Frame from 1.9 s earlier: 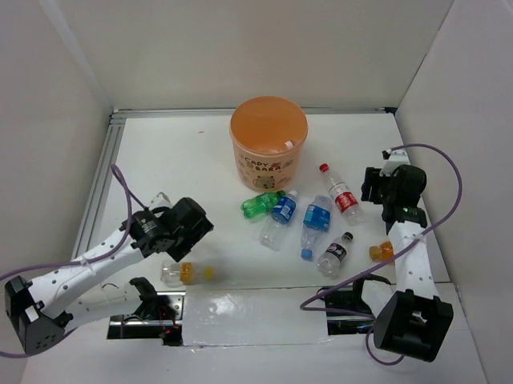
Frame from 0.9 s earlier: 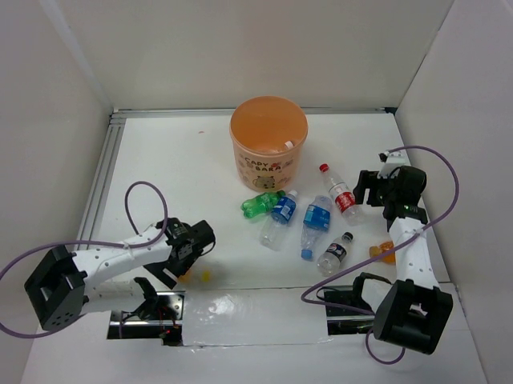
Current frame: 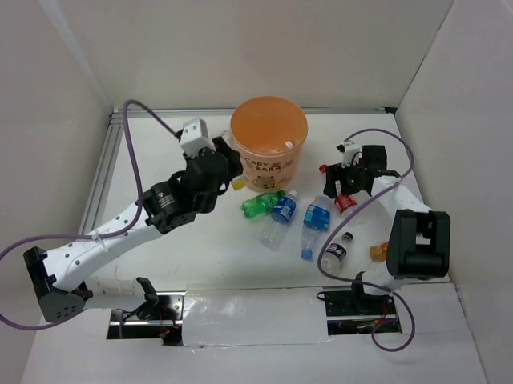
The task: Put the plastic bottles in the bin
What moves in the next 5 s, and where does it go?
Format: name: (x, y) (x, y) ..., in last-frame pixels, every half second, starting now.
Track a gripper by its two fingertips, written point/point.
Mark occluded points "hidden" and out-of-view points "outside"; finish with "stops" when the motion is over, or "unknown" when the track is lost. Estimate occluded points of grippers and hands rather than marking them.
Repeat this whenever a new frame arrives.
clear bottle with yellow cap: (230, 158) (260, 114) (275, 145) (258, 148) (260, 148) (261, 148) (264, 148) hidden hidden hidden hidden
clear bottle with red cap and label: (341, 197) (344, 176) (346, 120) (283, 101) (286, 137) (289, 145) (289, 145) (287, 145) (289, 144) (289, 144) (288, 139)
blue-label bottle with white cap: (279, 220) (279, 220) (279, 220) (279, 220) (280, 220) (280, 220) (276, 108) hidden (265, 144) (265, 144) (264, 138)
blue-label bottle with blue cap: (315, 226) (309, 231) (309, 231) (309, 231) (309, 231) (309, 231) (308, 230) (307, 230) (326, 210) (305, 121) (258, 117)
clear bottle with black cap and label: (334, 255) (334, 255) (334, 255) (334, 255) (334, 255) (334, 255) (334, 255) (334, 255) (348, 257) stops
robot's left gripper: (220, 157)/(237, 152) (250, 102)/(270, 98) (250, 131)/(279, 139) (251, 209)/(273, 225) (270, 212)/(289, 223) (273, 220)/(285, 227) (277, 119)/(295, 125) (248, 115)/(276, 120) (230, 176)/(256, 192) (243, 198)/(262, 216) (245, 195)/(259, 207)
robot's right gripper: (324, 192)/(343, 186) (331, 195)/(339, 193) (346, 123)/(357, 117) (264, 112)/(277, 99) (327, 108)/(347, 101) (330, 186)/(347, 186) (312, 205)/(329, 205) (298, 214)/(316, 214) (325, 198)/(326, 198) (330, 96)/(332, 94) (263, 100)/(282, 88)

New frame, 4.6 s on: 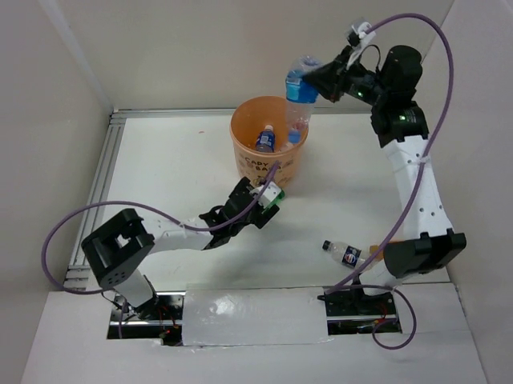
clear bottle with red cap and label: (289, 144) (287, 138) (287, 138) (287, 138) (286, 144) (281, 147) stops
blue-label bottle with white cap: (265, 144) (264, 135) (262, 137) (262, 137) hidden hidden (263, 133) stops
blue-label bottle with blue cap: (300, 98) (244, 123) stops
green bottle: (265, 202) (266, 195) (272, 153) (272, 107) (271, 109) (278, 119) (284, 125) stops
orange bottle: (390, 252) (390, 252) (390, 252) (390, 252) (390, 252) (393, 243) (372, 208) (282, 130) (263, 119) (259, 119) (259, 119)
robot's left gripper: (248, 190)/(267, 207) (247, 196)/(259, 206) (244, 159)/(262, 169) (250, 107)/(275, 110) (279, 145)/(305, 159) (288, 226)/(310, 230) (300, 242)/(322, 238) (290, 243)/(314, 240) (309, 235)/(332, 232) (327, 260)/(351, 253) (336, 260)/(350, 254)
robot's right gripper: (305, 76)/(307, 74) (272, 103)/(294, 91) (355, 165)/(358, 162) (391, 210)/(415, 192) (391, 254)/(399, 228) (386, 268)/(387, 249) (376, 182)/(380, 165) (262, 124)/(266, 104) (308, 103)/(329, 87) (376, 162)/(400, 159) (369, 185)/(391, 183)

